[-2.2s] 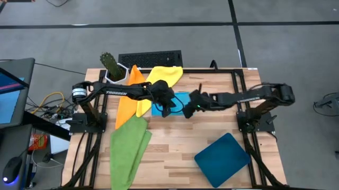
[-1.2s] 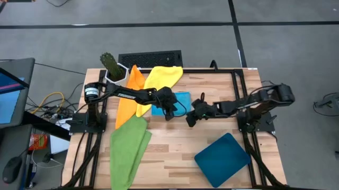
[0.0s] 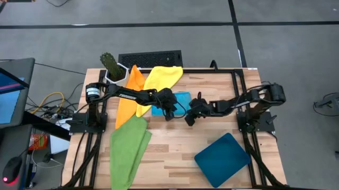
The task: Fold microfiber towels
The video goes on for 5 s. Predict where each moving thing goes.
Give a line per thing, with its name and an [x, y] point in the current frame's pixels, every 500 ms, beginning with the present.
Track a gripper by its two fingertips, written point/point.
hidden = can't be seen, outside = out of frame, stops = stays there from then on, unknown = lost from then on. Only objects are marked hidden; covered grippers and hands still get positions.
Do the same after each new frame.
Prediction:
robot's right gripper: [186, 113]/[187, 112] [182, 112]/[183, 111] [187, 114]/[187, 113] [187, 114]/[187, 114] [184, 111]/[185, 111] [185, 115]/[185, 114] [181, 111]/[181, 110] [181, 115]/[181, 114] [179, 114]/[180, 113] [187, 113]/[188, 113] [189, 100]/[190, 100]

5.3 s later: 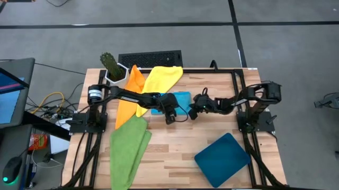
blue microfiber towel: [171, 103] [171, 103] [171, 103] [171, 103] [171, 103] [171, 103] [171, 103] [174, 103] [177, 103] [179, 103] [180, 104]
robot's left gripper: [176, 111]/[176, 111] [153, 104]/[153, 104] [145, 112]/[150, 112] [150, 113]/[156, 113] [152, 113]/[156, 113] [154, 112]/[154, 112] [154, 112]/[155, 112] [160, 108]/[160, 108] [166, 108]/[166, 108] [169, 104]/[169, 104] [172, 104]/[172, 104]
robot's right gripper: [189, 105]/[190, 105] [187, 103]/[188, 102] [187, 104]/[189, 102] [187, 104]/[189, 101] [187, 104]/[189, 101] [177, 107]/[179, 104] [175, 114]/[175, 113] [175, 114]/[175, 113] [175, 113]/[175, 113] [175, 111]/[175, 110] [187, 109]/[187, 109]

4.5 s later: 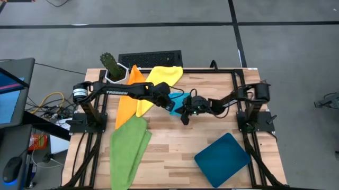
robot's left gripper: [169, 104]/[169, 104] [172, 104]/[172, 104] [178, 107]/[178, 107] [180, 110]/[180, 110] [183, 110]/[183, 110] [184, 112]/[185, 112] [187, 110]/[189, 112] [177, 100]/[179, 102] [168, 95]/[171, 98] [174, 104]/[177, 106] [173, 102]/[176, 104]
robot's right gripper: [175, 111]/[175, 110] [187, 109]/[187, 109] [188, 112]/[189, 111] [188, 112]/[188, 111] [188, 112]/[188, 111] [188, 111]/[188, 110] [190, 107]/[190, 106] [185, 105]/[185, 104] [185, 110]/[186, 109] [190, 105]/[190, 104] [188, 99]/[191, 93]

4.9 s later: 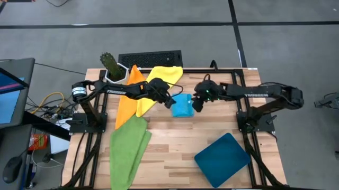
blue microfiber towel: [182, 106] [183, 106] [183, 106] [185, 102] [195, 104] [206, 134] [214, 157] [216, 159] [218, 161] [220, 161] [221, 161]
robot's left gripper: [174, 101]/[176, 103] [161, 98]/[165, 102] [158, 95]/[162, 99] [156, 97]/[159, 101] [153, 93]/[156, 98] [153, 91]/[156, 96] [152, 88]/[155, 92] [152, 86]/[155, 90] [152, 86]/[156, 90] [152, 86]/[156, 90] [147, 82]/[150, 87]
robot's right gripper: [190, 99]/[193, 95] [182, 97]/[184, 88] [184, 105]/[185, 97] [185, 100]/[185, 100] [198, 101]/[198, 101] [213, 136]/[214, 135] [218, 159]/[218, 159] [217, 163]/[218, 162] [221, 163]/[223, 162] [225, 159]/[232, 156] [217, 138]/[226, 135]

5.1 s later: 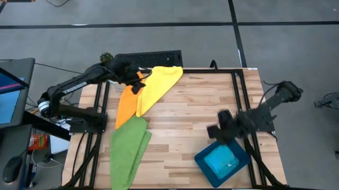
robot's left gripper: [142, 81]/[145, 86] [137, 95]/[140, 99] [136, 96]/[140, 99] [135, 97]/[139, 100] [135, 97]/[139, 99] [135, 96]/[140, 99] [136, 96]/[140, 99] [136, 96]/[140, 99] [136, 96]/[140, 99] [136, 96]/[140, 99] [139, 90]/[143, 93]
robot's right gripper: [212, 128]/[221, 125] [182, 81]/[188, 76] [163, 62]/[169, 56] [164, 72]/[168, 66] [172, 71]/[174, 68] [174, 66]/[180, 63] [173, 67]/[180, 66] [179, 68]/[185, 67] [179, 70]/[184, 68] [181, 71]/[181, 71] [182, 71]/[183, 71]

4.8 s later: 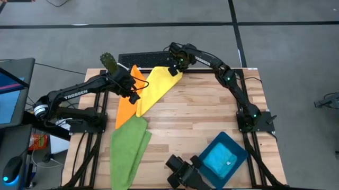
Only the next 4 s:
yellow microfiber towel: [158, 86] [157, 91] [160, 100] [167, 113] [171, 116] [172, 118] [172, 119] stops
robot's left gripper: [137, 94]/[140, 98] [140, 85]/[144, 88] [144, 87]/[147, 90] [165, 90]/[167, 93] [183, 96]/[184, 101] [187, 100]/[188, 106] [189, 109]/[188, 113] stops
robot's right gripper: [181, 71]/[181, 71] [183, 79]/[183, 79] [186, 101]/[186, 101] [196, 126]/[196, 125] [199, 133]/[199, 133] [199, 136]/[199, 136] [199, 137]/[200, 136] stops

